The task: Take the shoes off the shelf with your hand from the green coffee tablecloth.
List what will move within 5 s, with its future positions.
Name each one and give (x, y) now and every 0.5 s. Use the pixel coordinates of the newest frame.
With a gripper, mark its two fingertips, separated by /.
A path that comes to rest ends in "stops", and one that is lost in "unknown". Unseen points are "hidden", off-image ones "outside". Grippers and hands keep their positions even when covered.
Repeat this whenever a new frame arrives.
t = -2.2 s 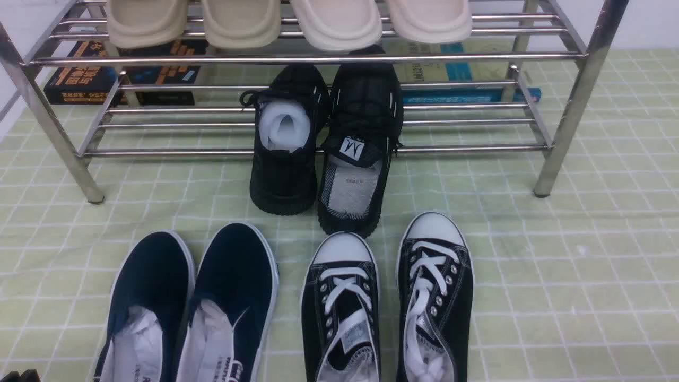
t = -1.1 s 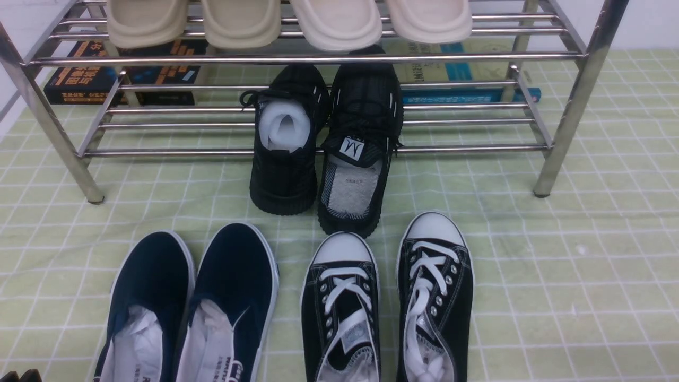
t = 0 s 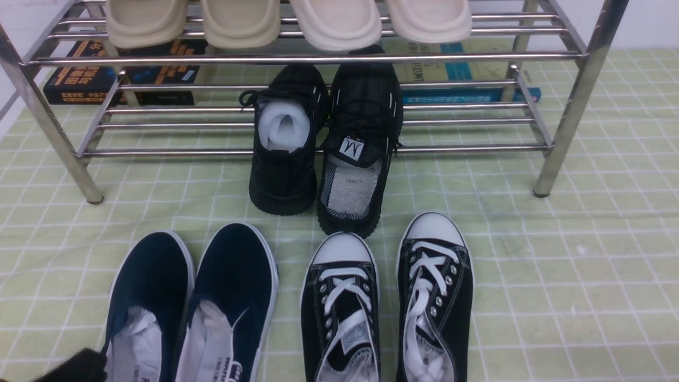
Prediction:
black knit sneaker with white stuffing: (287, 139) (287, 139) (287, 139) (287, 139) (287, 139) (265, 139) (243, 140) (224, 150) (206, 166) (403, 232) (517, 259)
robot's left gripper: (94, 365)/(92, 351) (85, 295)/(86, 295) (167, 177)/(201, 166) (210, 127)/(256, 114) (238, 144)/(272, 132) (256, 144)/(259, 143) (222, 133)/(225, 132) (151, 136)/(154, 135) (157, 162)/(161, 161) (370, 169)/(373, 167) (492, 278)/(495, 278)

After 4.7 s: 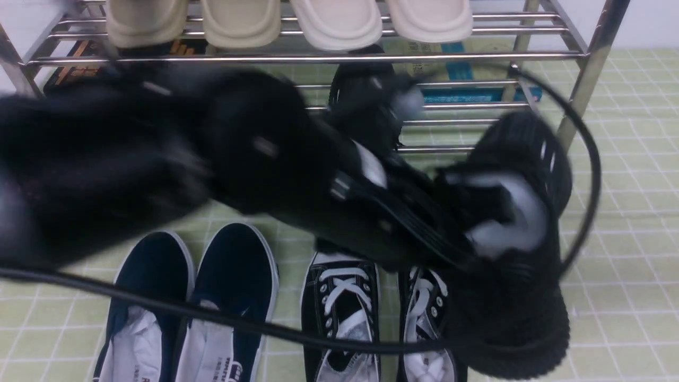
black knit sneaker with white stuffing: (508, 246) (522, 268) (536, 290) (533, 297) (530, 302) (528, 308) stops
black knit sneaker with tongue label: (360, 144) (360, 144) (360, 144) (360, 144) (360, 144) (360, 144) (360, 144) (360, 144) (360, 144) (360, 145) (346, 146)
robot's left gripper: (455, 243)/(458, 242) (494, 288)/(497, 287) (514, 305)/(517, 305) (504, 306)/(508, 306) (488, 317)/(507, 316) (460, 236)/(516, 230) (155, 117)/(156, 117) (34, 208)/(34, 208) (44, 217)/(45, 217) stops
robot's right gripper: outside outside outside outside outside outside (664, 287)/(670, 285) (438, 254)/(442, 253) (308, 179)/(345, 173) (314, 174)/(339, 170) (318, 164)/(320, 164)

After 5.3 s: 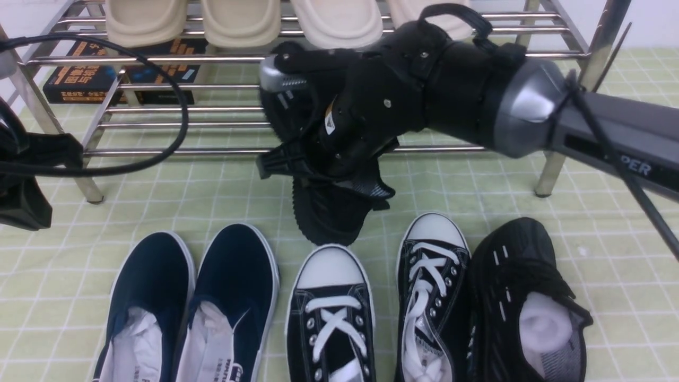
black knit sneaker with tongue label: (320, 145) (327, 163) (336, 199) (507, 230) (677, 260) (640, 277) (630, 294) (613, 304) stops
robot's right gripper: (300, 177)/(301, 177) (311, 160)/(312, 160) (317, 213)/(320, 212) (476, 220)/(479, 218) outside (618, 316)/(623, 315) (597, 323)/(603, 323) (579, 335)/(595, 336) (581, 300)/(620, 293) outside (657, 312)/(657, 312)

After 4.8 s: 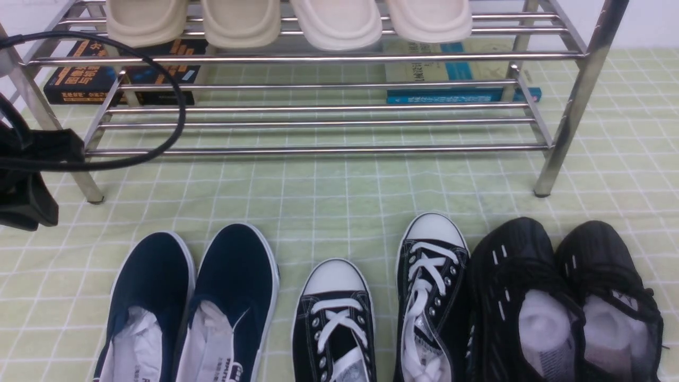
robot's left gripper: (41, 213)/(55, 210) (40, 213)/(56, 209) (25, 214)/(43, 211) (22, 215)/(41, 211) (21, 219)/(41, 215) (14, 220)/(34, 216) outside outside outside (11, 283)/(11, 283) (17, 296)/(17, 296)
robot's right gripper: outside (646, 308)/(646, 307) (645, 309)/(645, 308) (654, 310)/(656, 308) outside outside outside outside outside stops

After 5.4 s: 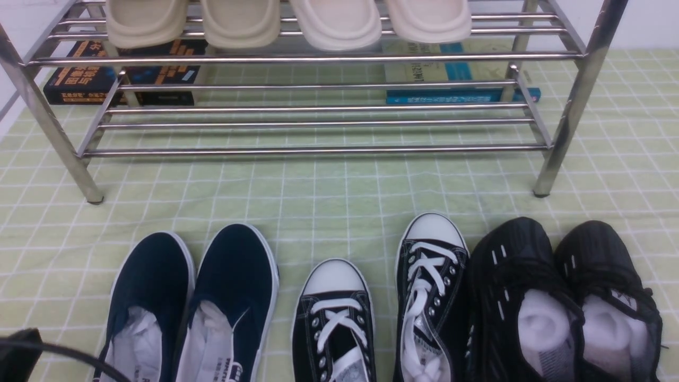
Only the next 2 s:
robot's left gripper: (34, 336)/(35, 336) (18, 381)/(21, 381) (26, 381)/(30, 380) stops

